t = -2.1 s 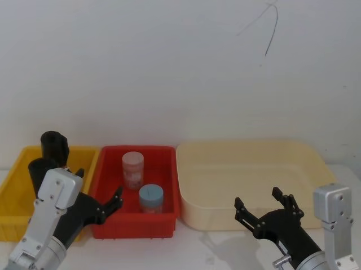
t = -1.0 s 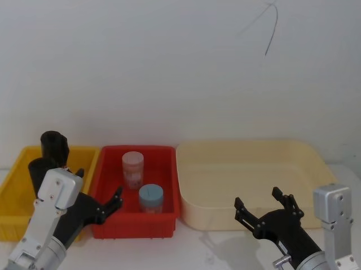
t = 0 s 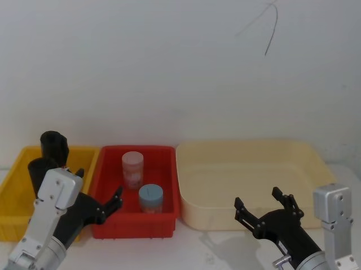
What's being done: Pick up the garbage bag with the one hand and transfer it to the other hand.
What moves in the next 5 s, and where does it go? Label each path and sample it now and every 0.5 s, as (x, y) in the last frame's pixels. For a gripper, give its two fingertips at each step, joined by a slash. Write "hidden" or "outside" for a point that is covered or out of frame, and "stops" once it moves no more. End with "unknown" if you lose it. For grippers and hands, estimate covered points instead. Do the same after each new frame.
robot's left gripper: (83, 172)/(120, 189) (79, 174)/(116, 191) (60, 190)/(99, 205) (44, 194)/(85, 206) (30, 189)/(71, 198) (18, 185)/(59, 193) (23, 182)/(62, 191) (31, 177)/(69, 187) (36, 174)/(72, 184) (44, 174)/(67, 181) (47, 174)/(64, 180)

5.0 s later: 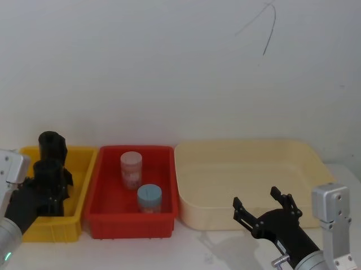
black garbage bag roll: (50, 191) (50, 179) (56, 142) (80, 138) (104, 135) (123, 133) (133, 135) (144, 138) (148, 139) stops
robot's left gripper: (47, 174)/(64, 180) (46, 155)/(63, 161) (54, 118)/(71, 126) (78, 110)/(94, 117) (104, 110)/(119, 117) (128, 113)/(142, 121) (139, 117)/(153, 124) (142, 115)/(156, 122) (146, 116)/(160, 122) stops
robot's right gripper: (237, 201)/(273, 189) (237, 200)/(273, 188) (225, 183)/(260, 169) (204, 178)/(235, 158) (185, 188)/(214, 163) (177, 186)/(207, 166) (171, 180)/(200, 163) (155, 181)/(184, 161) (146, 176)/(177, 154) (149, 175)/(179, 155) (150, 169)/(180, 151)

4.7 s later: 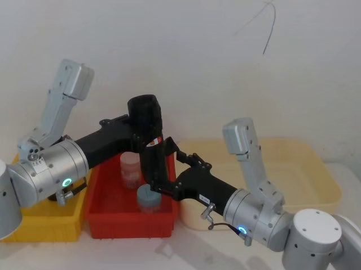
black garbage bag roll: (149, 139) (149, 139) (150, 139) (151, 138) (151, 138) (151, 138) (151, 137) (160, 130) (184, 119) (211, 120) (241, 187)
robot's left gripper: (148, 117)/(162, 123) (148, 117)/(162, 123) (148, 117)/(162, 123) (148, 117)/(162, 123) (148, 117)/(162, 123) (148, 117)/(162, 123) (148, 117)/(162, 123) (143, 114)/(169, 126) (136, 108)/(168, 122) (111, 108)/(144, 120) (84, 116)/(119, 126)
robot's right gripper: (148, 173)/(178, 154) (150, 167)/(180, 149) (147, 161)/(176, 145) (141, 161)/(171, 143) (140, 160)/(165, 141) (144, 156)/(159, 143) (143, 156)/(158, 143) (149, 146)/(165, 136) (173, 131)/(190, 125) (200, 133)/(217, 130) (210, 137)/(240, 130)

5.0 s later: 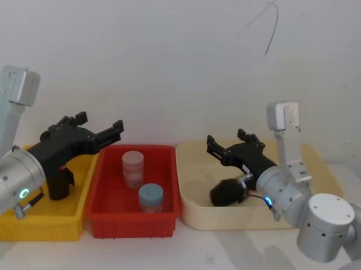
black garbage bag roll: (241, 187) (253, 196) (262, 202) (262, 202) hidden hidden hidden hidden hidden hidden hidden
robot's left gripper: (84, 116)/(119, 126) (76, 119)/(112, 128) (73, 119)/(109, 129) stops
robot's right gripper: (210, 137)/(240, 130) (211, 126)/(244, 113) (189, 139)/(220, 121) (155, 160)/(184, 140) (130, 172)/(158, 152) (123, 182)/(151, 161) (122, 194)/(148, 171) (121, 197)/(147, 174) (126, 196)/(151, 173) (131, 200)/(155, 177) (135, 201)/(155, 182)

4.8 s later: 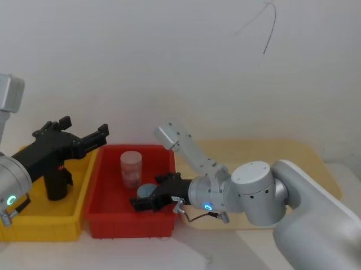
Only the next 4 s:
jar with blue lid: (151, 200) (153, 185) (155, 169) (165, 152) (206, 128) (203, 165) (200, 195) stops
robot's left gripper: (72, 120)/(108, 129) (72, 120)/(108, 129) (72, 120)/(108, 129) (72, 120)/(108, 129) (72, 120)/(108, 129) (73, 120)/(109, 130) (86, 119)/(120, 132) (97, 120)/(131, 135) (100, 120)/(133, 136)
robot's right gripper: (133, 201)/(156, 179) (139, 198)/(154, 183) (137, 179)/(154, 165) (160, 130)/(179, 121) (203, 115)/(224, 109) (211, 117)/(240, 106) (198, 131)/(229, 113) (185, 149)/(216, 126) (181, 154)/(212, 130)

